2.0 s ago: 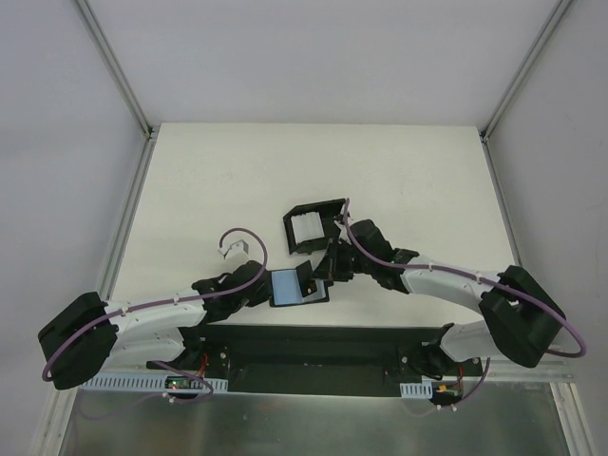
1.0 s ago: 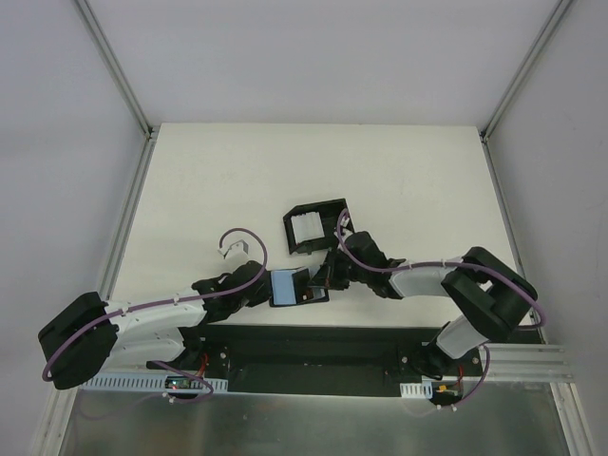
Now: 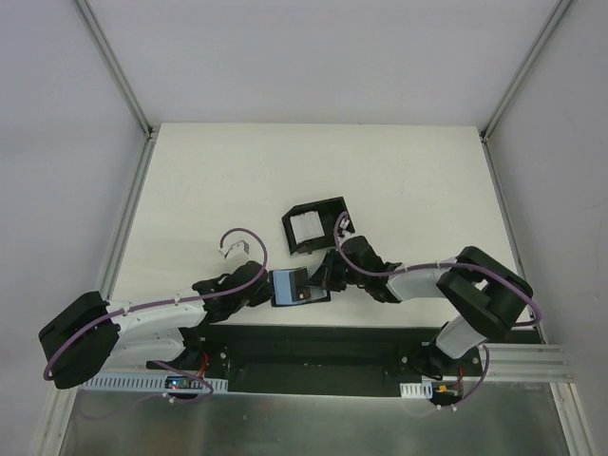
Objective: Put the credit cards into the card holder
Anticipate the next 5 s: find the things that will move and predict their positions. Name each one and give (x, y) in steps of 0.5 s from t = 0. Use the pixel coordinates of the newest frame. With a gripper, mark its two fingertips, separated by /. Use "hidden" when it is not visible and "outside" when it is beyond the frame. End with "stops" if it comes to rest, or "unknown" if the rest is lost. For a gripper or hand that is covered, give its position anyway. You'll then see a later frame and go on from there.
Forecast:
robot's right gripper: (306, 283)/(306, 283) (302, 284)/(303, 284) (302, 282)/(309, 283) (294, 286)/(300, 286) (292, 284)/(298, 284) (296, 286)/(303, 286) (295, 286)/(299, 286) (295, 286)/(307, 284) (289, 290)/(302, 287) stops

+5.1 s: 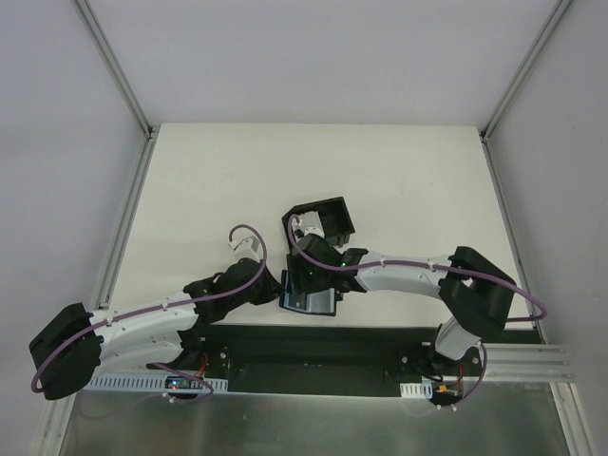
robot's right gripper: (289, 289)/(304, 286) (289, 290)/(302, 288) (292, 291)/(303, 287) (290, 291)/(304, 287) (289, 293)/(307, 288) (298, 290)/(313, 285) (299, 297)/(314, 290) (296, 309)/(311, 297) (300, 309)/(312, 298) (303, 304)/(311, 297) (306, 303)/(314, 296)

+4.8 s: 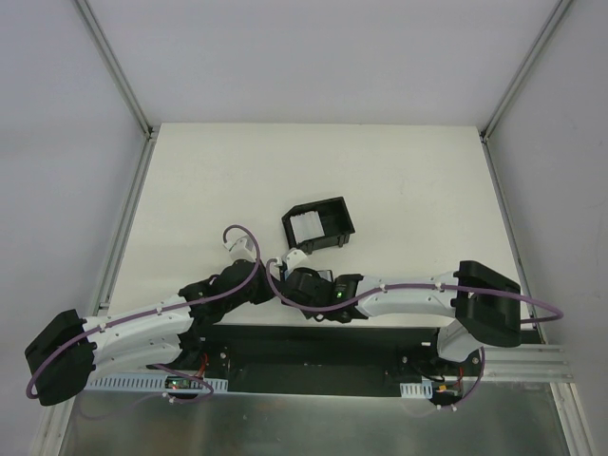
robot's right gripper: (304, 302)/(311, 296) (308, 303)/(316, 297) (316, 301)/(324, 296) (311, 308)/(322, 300) (308, 307)/(319, 298) (310, 301)/(322, 293) (315, 298)/(327, 293) (323, 297)/(336, 294) (313, 293)/(327, 290) (293, 289)/(310, 284) (306, 279)/(323, 273)

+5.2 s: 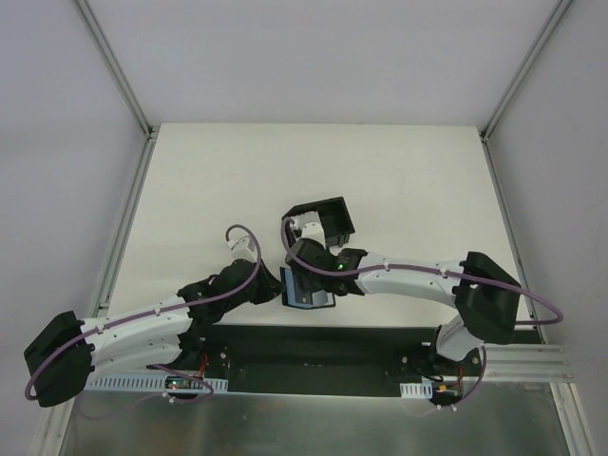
black credit card: (303, 288) (302, 289) (303, 289) (305, 289) (310, 289) (318, 290) stops
robot's right gripper: (299, 283)/(317, 277) (291, 291)/(310, 284) (292, 292)/(310, 285) (299, 290)/(315, 283) (307, 285)/(322, 279) (332, 290)/(347, 284) (312, 286)/(323, 283) (309, 285)/(318, 283) (310, 230)/(330, 228) (309, 223)/(330, 222) (304, 229)/(323, 228)

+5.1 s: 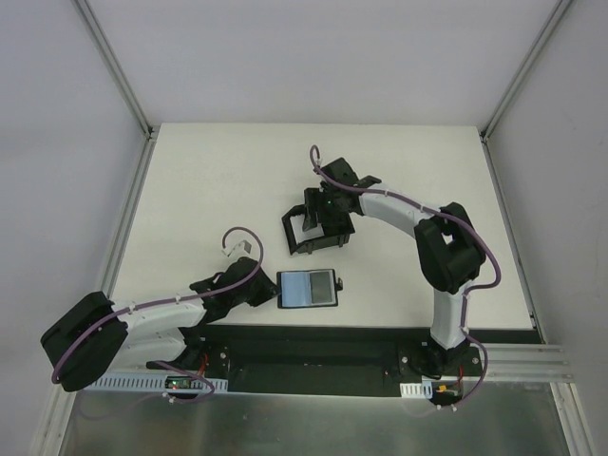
black credit card: hidden hidden (320, 221) (326, 215) (329, 207) (324, 268) (315, 283) (314, 285) (312, 286) stops
robot's right gripper: (305, 228)/(322, 228) (310, 226)/(321, 225) (316, 221)/(319, 221) (325, 216)/(325, 216) (335, 200)/(335, 200) (329, 269)/(329, 269) (319, 281)/(319, 281) (317, 285)/(317, 285) (316, 287)/(316, 287) (314, 289)/(314, 289) (314, 291)/(314, 291)

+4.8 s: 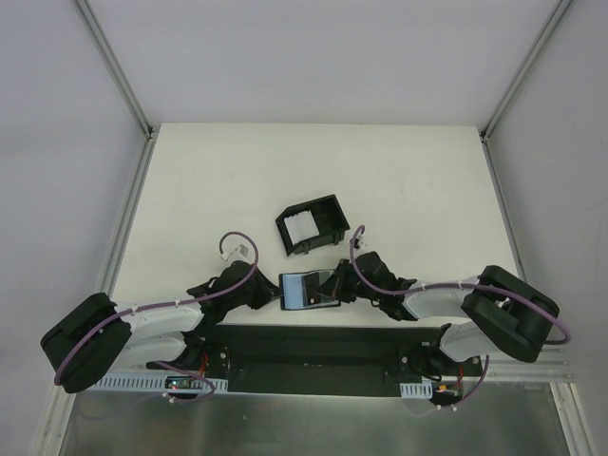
black credit card: (313, 289) (305, 290) (302, 290) (299, 291) (296, 292) (296, 292) (295, 294) hidden hidden hidden (295, 294)
robot's right gripper: (316, 291)/(316, 291) (309, 291)/(309, 291) (310, 289)/(322, 290) (303, 291)/(310, 291) (300, 292)/(306, 291) (300, 292)/(314, 289) (293, 300)/(307, 294) (288, 312)/(305, 299) (292, 313)/(310, 299) (294, 309)/(312, 296) (301, 304)/(320, 293)

